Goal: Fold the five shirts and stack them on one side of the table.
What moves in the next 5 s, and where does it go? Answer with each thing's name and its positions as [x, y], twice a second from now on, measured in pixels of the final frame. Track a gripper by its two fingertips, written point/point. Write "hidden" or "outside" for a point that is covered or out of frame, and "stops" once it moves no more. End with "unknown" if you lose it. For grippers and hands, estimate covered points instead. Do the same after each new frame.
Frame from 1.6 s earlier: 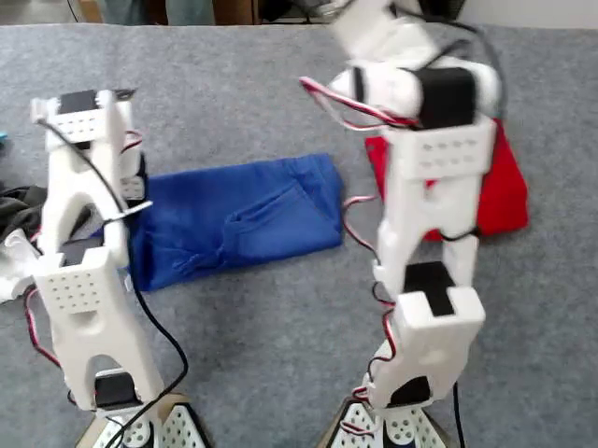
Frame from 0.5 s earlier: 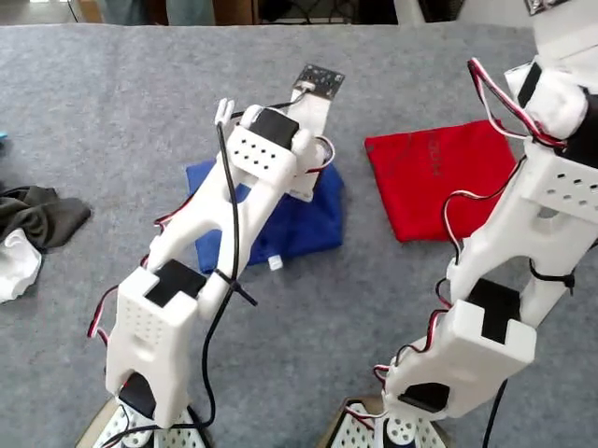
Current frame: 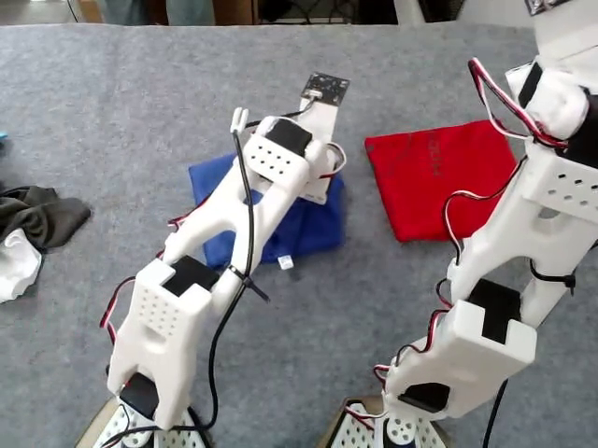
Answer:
left gripper: [316, 204]/[310, 203] [328, 200]/[317, 199] [323, 185]/[304, 185] [247, 123]/[211, 129] [200, 174]/[185, 172] [200, 174]/[186, 172] [206, 175]/[194, 174] stops
right gripper: [519, 82]/[540, 84] [519, 82]/[540, 84] [509, 84]/[531, 85] [462, 93]/[486, 91] [345, 145]/[364, 135] [337, 156]/[355, 147] [320, 171]/[331, 167] [332, 154]/[349, 149] [341, 158]/[362, 152] [342, 193]/[364, 185] [343, 227]/[366, 219]

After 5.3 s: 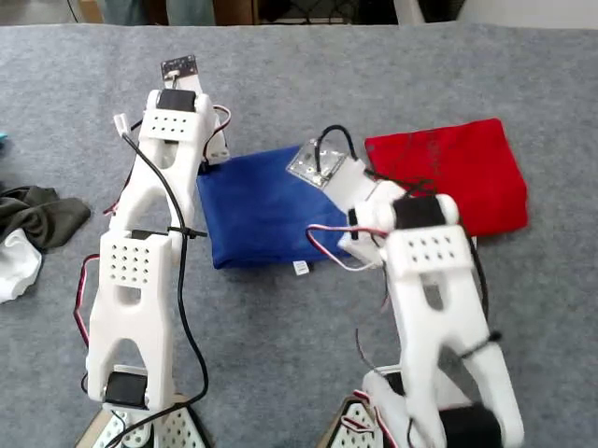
left gripper: [206, 171]/[194, 171] [206, 161]/[188, 161] [181, 194]/[156, 193] [157, 243]/[131, 242] [152, 259]/[126, 259] [149, 257]/[125, 259] stops
right gripper: [344, 248]/[367, 239] [347, 240]/[372, 232] [334, 248]/[365, 242] [320, 247]/[352, 243] [313, 239]/[343, 237] [308, 237]/[335, 234] [310, 235]/[333, 231] [320, 237]/[338, 233] [313, 239]/[327, 235] [313, 236]/[323, 234] [325, 217]/[333, 215]

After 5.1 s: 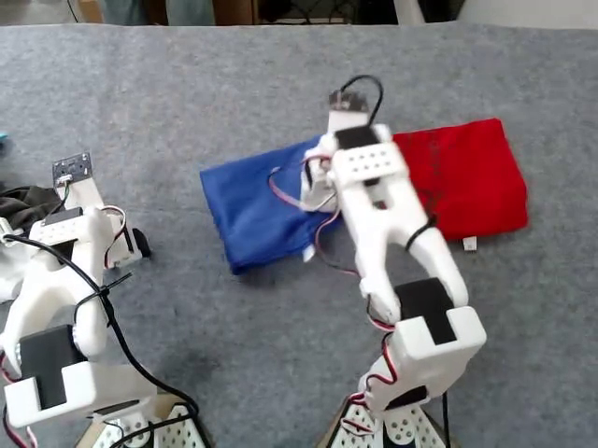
blue shirt: [289, 200] [377, 184] [420, 180] [432, 183] [445, 186] [450, 188] stops
left gripper: [148, 256]/[123, 259] [148, 256]/[123, 259] [148, 256]/[123, 259] [148, 256]/[123, 259] [148, 257]/[123, 259] [148, 257]/[123, 259] [148, 257]/[123, 259] [148, 257]/[123, 259] [135, 258]/[111, 262] [58, 241]/[28, 252] outside
right gripper: [332, 207]/[339, 205] [419, 178]/[427, 178] [466, 165]/[474, 166] [486, 163]/[493, 165] [506, 161]/[513, 163] [500, 167]/[508, 169] [490, 178]/[501, 181] [499, 189]/[514, 193] [515, 180]/[535, 186] [510, 152]/[536, 160] [487, 144]/[515, 151]

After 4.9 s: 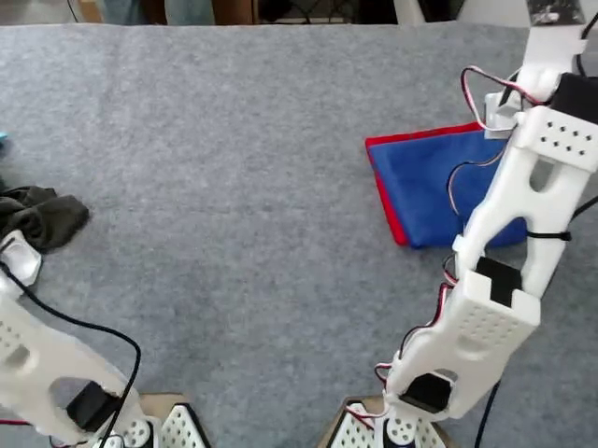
dark olive shirt: [27, 216] [23, 213] [65, 117] [148, 212] [198, 268] [205, 265] [221, 258] [257, 254] [265, 250] [270, 248] [277, 242]
left gripper: outside outside [43, 110]/[36, 114] [132, 210]/[107, 208] [147, 277]/[114, 279] [88, 291]/[62, 305] [87, 305]/[62, 320] [108, 298]/[80, 310] [154, 284]/[124, 287] [192, 315]/[164, 303] [202, 310]/[191, 304]
right gripper: [488, 142]/[516, 149] [484, 151]/[512, 159] [482, 156]/[510, 163] [445, 160]/[475, 164] [361, 186]/[391, 179] [277, 219]/[302, 203] [297, 213]/[311, 207] [367, 200]/[376, 199] [365, 182]/[388, 183] [361, 163]/[391, 162] [361, 158]/[391, 156]

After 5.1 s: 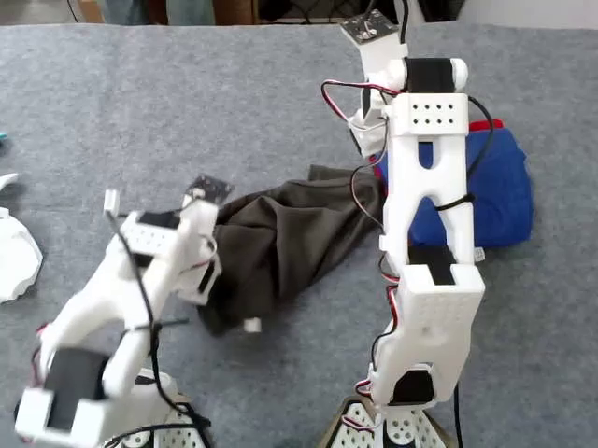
dark olive shirt: [278, 241] [278, 213] [274, 212] [269, 210] [264, 209] [257, 197] [252, 190] [252, 189] [250, 189] [254, 189] [241, 191]
left gripper: [203, 306]/[195, 302] [195, 224]/[188, 222] [188, 223]/[176, 222] [181, 223]/[165, 222] [174, 222]/[153, 222] [183, 243]/[154, 235] [186, 249]/[158, 242] [182, 240]/[167, 241] [182, 242]/[173, 243] [192, 239]/[185, 239] [146, 241]/[138, 241]
right gripper: [362, 158]/[392, 156] [362, 158]/[392, 156] [338, 170]/[366, 168] [314, 183]/[341, 181] [291, 196]/[316, 193] [303, 175]/[321, 173] [310, 162]/[324, 161] [310, 162]/[324, 161] [310, 162]/[324, 161] [310, 162]/[324, 161] [306, 163]/[328, 161]

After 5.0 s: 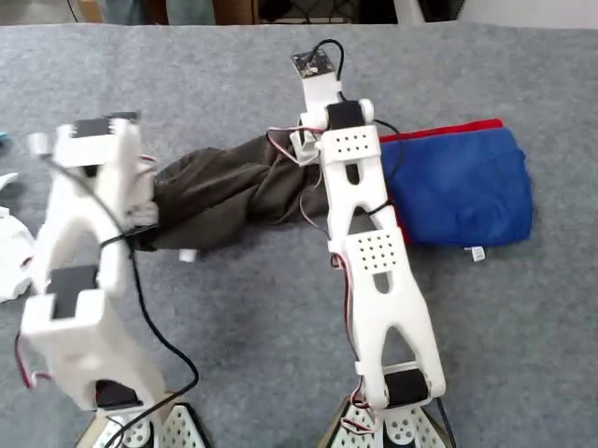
dark olive shirt: [241, 191] [199, 206] [155, 225] [148, 228] [140, 236] [139, 240] [134, 237] [128, 232] [143, 235] [155, 269] [159, 224]
left gripper: [146, 241]/[138, 241] outside outside outside outside outside outside outside outside outside [28, 174]/[21, 177]
right gripper: [306, 163]/[328, 161] [312, 136]/[339, 133] [297, 159]/[326, 153] [290, 253]/[313, 246] [267, 260]/[286, 250] [267, 248]/[283, 242] [260, 231]/[273, 226] [251, 213]/[261, 208] [248, 193]/[257, 187] [258, 190]/[267, 184] [264, 174]/[273, 168]

